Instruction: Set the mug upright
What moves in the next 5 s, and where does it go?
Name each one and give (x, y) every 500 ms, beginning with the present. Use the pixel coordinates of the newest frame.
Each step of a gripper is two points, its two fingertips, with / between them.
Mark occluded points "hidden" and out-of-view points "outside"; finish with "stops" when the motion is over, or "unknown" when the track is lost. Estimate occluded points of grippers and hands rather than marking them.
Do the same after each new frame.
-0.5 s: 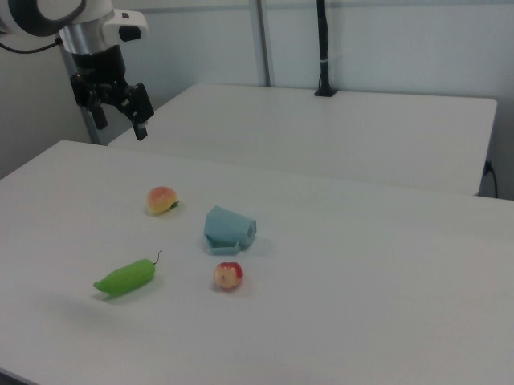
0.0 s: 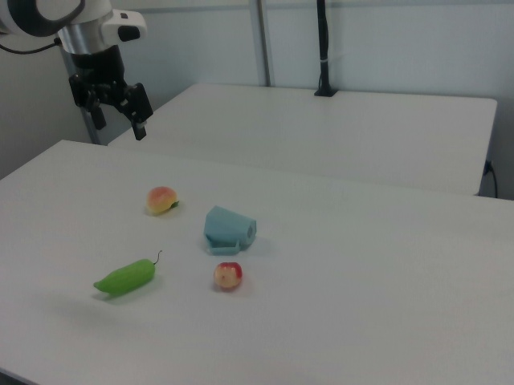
light blue mug: (230, 230) (230, 230) (230, 230) (230, 230) (230, 230) (230, 230) (230, 230) (233, 232) (236, 233) (230, 227) (244, 227)
robot gripper: (100, 128)/(141, 139) (101, 129)/(141, 139) (101, 130)/(141, 140) (121, 138)/(159, 147) (146, 157)/(179, 161) (172, 179)/(197, 178) (197, 201)/(214, 194) (209, 216)/(226, 209) (222, 230)/(238, 223) (225, 222)/(236, 220) (244, 224)/(252, 224)

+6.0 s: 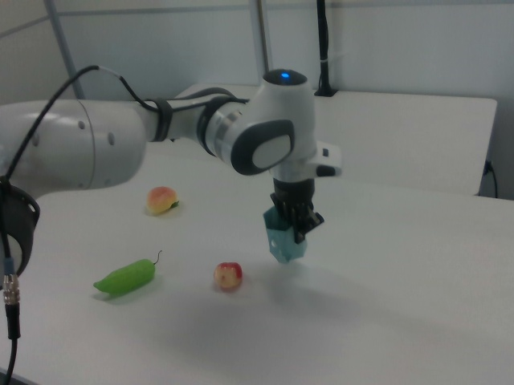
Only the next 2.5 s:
light blue mug: (285, 234) (286, 239) (288, 244) (289, 248) stops
robot gripper: (293, 238)/(300, 241) (286, 227)/(302, 235) (279, 216)/(305, 228) (273, 204)/(307, 222) (199, 167)/(232, 185) (122, 129)/(153, 147)

